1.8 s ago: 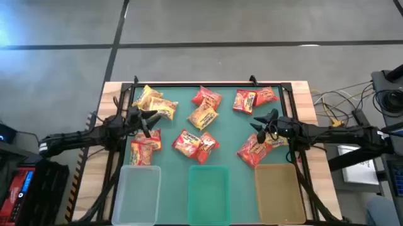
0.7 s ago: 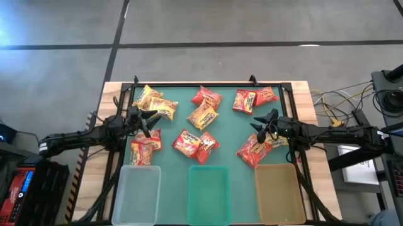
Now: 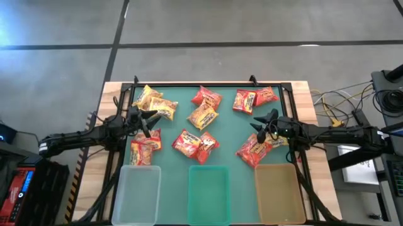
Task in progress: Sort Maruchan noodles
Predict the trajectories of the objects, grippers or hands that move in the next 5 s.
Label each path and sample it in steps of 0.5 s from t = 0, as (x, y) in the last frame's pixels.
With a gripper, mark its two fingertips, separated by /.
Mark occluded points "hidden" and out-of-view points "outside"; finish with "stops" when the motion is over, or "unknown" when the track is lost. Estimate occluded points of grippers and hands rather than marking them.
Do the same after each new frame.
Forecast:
robot's left gripper: (158, 112)/(161, 116) (158, 112)/(161, 116) (158, 112)/(161, 116) (158, 112)/(161, 116) (158, 112)/(161, 116) (158, 112)/(161, 116) (158, 112)/(161, 116) (158, 111)/(161, 116) (158, 111)/(161, 116) (156, 107)/(158, 112) (149, 99)/(152, 102)
robot's right gripper: (250, 124)/(253, 119) (250, 124)/(253, 119) (250, 124)/(253, 119) (250, 124)/(253, 119) (250, 124)/(253, 119) (250, 124)/(253, 119) (250, 124)/(253, 119) (250, 119)/(253, 115) (249, 120)/(253, 115) (249, 119)/(252, 114) (251, 113)/(255, 108)

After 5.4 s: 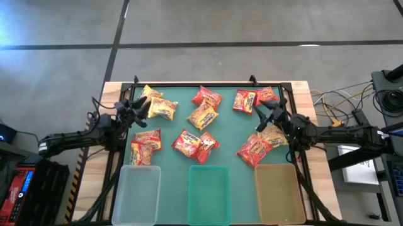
red and yellow noodle packet: (244, 101) (244, 101) (244, 101) (244, 101) (244, 101) (244, 101) (244, 101) (241, 102) (238, 103) (236, 104) (230, 113)
robot's left gripper: (147, 97)/(151, 101) (148, 97)/(151, 101) (149, 97)/(152, 102) (149, 95)/(154, 100) (159, 93)/(164, 98) (168, 89)/(174, 93) (180, 91)/(185, 95) (196, 96)/(201, 101) (202, 98)/(206, 103) (204, 98)/(207, 103) (207, 101)/(211, 107)
robot's right gripper: (254, 106)/(258, 101) (255, 105)/(260, 100) (256, 104)/(260, 99) (261, 93)/(267, 90) (263, 94)/(269, 93) (260, 97)/(265, 95) (256, 102)/(261, 100) (249, 104)/(253, 101) (244, 109)/(248, 105) (236, 116)/(238, 111) (232, 119)/(233, 114)

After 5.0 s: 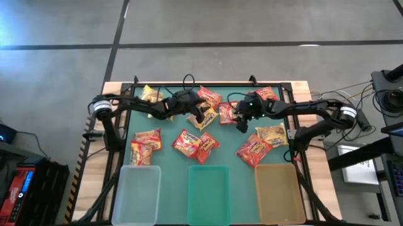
robot's left gripper: (207, 101)/(211, 107) (219, 108)/(221, 114) (219, 109)/(222, 115) (219, 109)/(222, 115) (220, 109)/(222, 115) (225, 114)/(227, 120) (223, 116)/(226, 122) (221, 119)/(223, 125) stops
robot's right gripper: (232, 119)/(233, 114) (237, 117)/(241, 114) (238, 113)/(242, 111) (235, 114)/(239, 112) (233, 111)/(238, 109) (234, 112)/(238, 110) (234, 112)/(238, 110) (233, 113)/(237, 112) (234, 111)/(238, 109) (235, 108)/(240, 106) (235, 109)/(241, 107)

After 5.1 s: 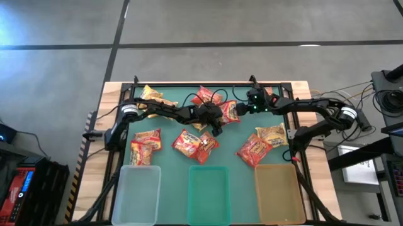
robot's left gripper: (220, 120)/(222, 125) (220, 120)/(222, 126) (219, 119)/(222, 124) (220, 118)/(223, 124) (220, 118)/(223, 124) (219, 119)/(222, 125) (219, 118)/(222, 124) (214, 117)/(217, 123) (211, 115)/(214, 121) (216, 113)/(219, 119) (215, 115)/(218, 121)
robot's right gripper: (235, 109)/(241, 107) (229, 111)/(234, 110) (226, 115)/(231, 113) (226, 116)/(231, 114) (225, 114)/(230, 112) (223, 112)/(227, 110) (224, 113)/(228, 111) (225, 113)/(229, 111) (230, 105)/(233, 104) (228, 108)/(232, 106) (227, 109)/(231, 108)

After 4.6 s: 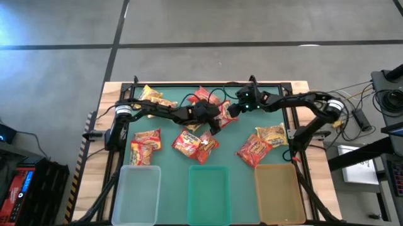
red and yellow noodle packet: (225, 114) (224, 115) (224, 115) (222, 115) (221, 113) (220, 111) (219, 109) (222, 107) (229, 120) (240, 138) (258, 161)
robot's left gripper: (217, 112)/(220, 118) (214, 116)/(218, 122) (213, 117)/(217, 122) (213, 116)/(217, 121) (212, 115)/(216, 121) (208, 110)/(213, 115) (204, 102)/(208, 107) (195, 94)/(200, 100) (197, 111)/(202, 117) (199, 113)/(205, 119) (200, 116)/(205, 122)
robot's right gripper: (227, 109)/(231, 107) (229, 110)/(233, 108) (226, 112)/(231, 110) (221, 115)/(224, 113) (221, 112)/(223, 111) (222, 112)/(224, 110) (220, 108)/(222, 106) (221, 105)/(223, 103) (227, 116)/(227, 113) (239, 138)/(239, 135) (258, 164)/(258, 161)

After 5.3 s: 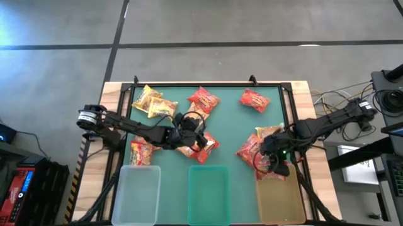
yellow-orange noodle packet: (195, 116) (195, 116) (195, 116) (195, 116) (195, 116) (195, 116) (195, 116) (198, 119) (204, 122) stops
robot's left gripper: (200, 120)/(206, 126) (200, 121)/(206, 127) (201, 121)/(206, 127) (202, 123)/(207, 130) (202, 125)/(207, 131) (198, 123)/(203, 129) (189, 112)/(195, 116) (189, 114)/(195, 117) (204, 117)/(209, 121) (195, 119)/(200, 124) (193, 121)/(198, 125)
robot's right gripper: (269, 171)/(269, 168) (272, 168)/(273, 164) (272, 168)/(273, 162) (273, 166)/(275, 159) (268, 163)/(269, 156) (245, 142)/(248, 135) (228, 130)/(231, 124) (223, 131)/(226, 125) (223, 132)/(225, 126) (218, 137)/(220, 131) (213, 138)/(215, 132)

